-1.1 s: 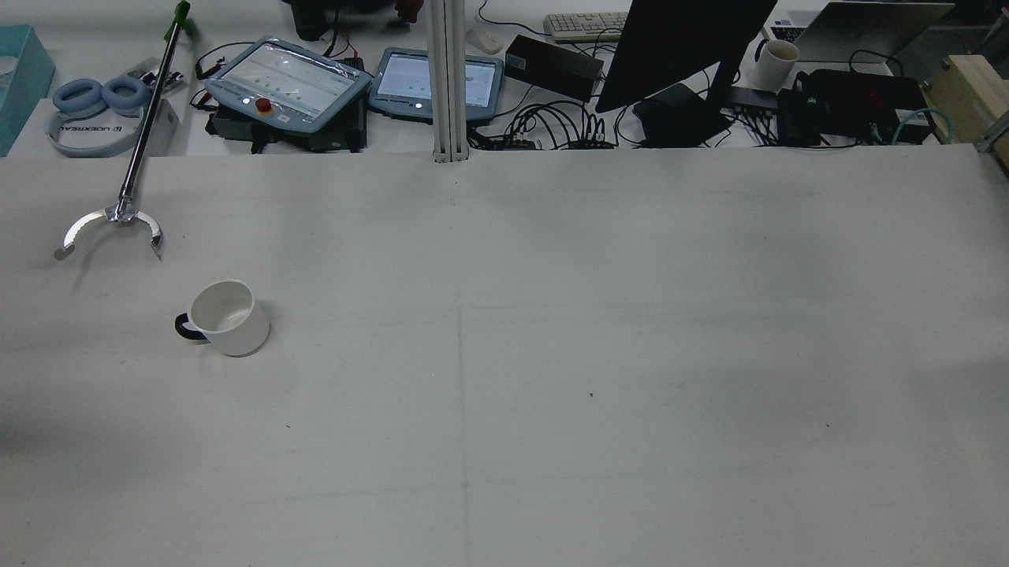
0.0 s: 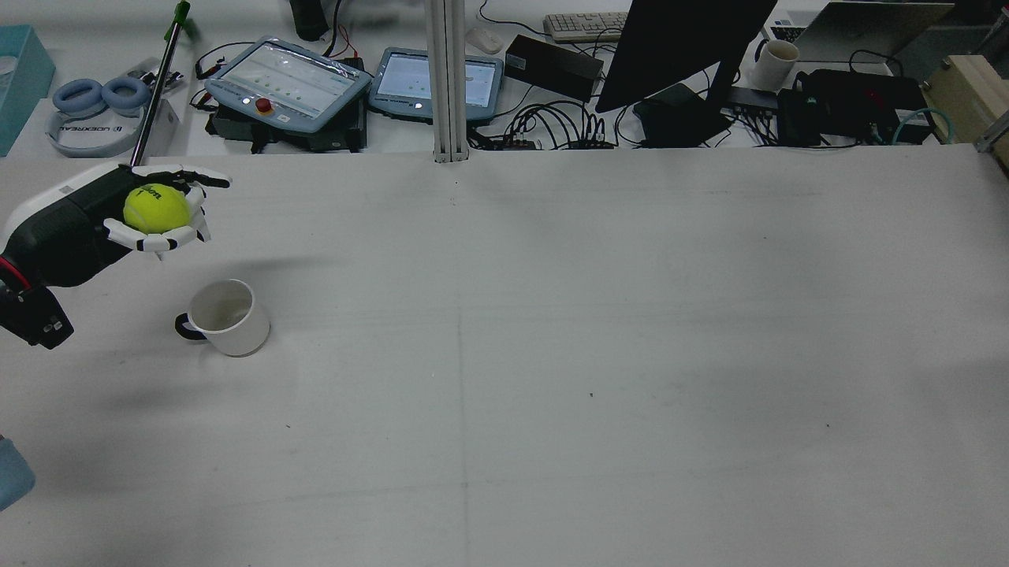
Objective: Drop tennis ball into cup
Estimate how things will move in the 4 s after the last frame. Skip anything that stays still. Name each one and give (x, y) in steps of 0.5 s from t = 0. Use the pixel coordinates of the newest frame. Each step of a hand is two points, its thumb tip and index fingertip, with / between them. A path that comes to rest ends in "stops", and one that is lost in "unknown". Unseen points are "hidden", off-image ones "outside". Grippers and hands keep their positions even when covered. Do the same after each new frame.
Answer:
yellow tennis ball: (156, 209) (175, 226) (194, 244) (215, 291) (229, 314) stops
five-fingered robot hand: (192, 235)/(229, 183) (212, 247)/(231, 180) (230, 259)/(233, 178) (231, 266)/(232, 171) (188, 210)/(178, 105) (106, 114)/(73, 10) (75, 80)/(34, 0) (50, 71)/(32, 0) (46, 88)/(54, 9)

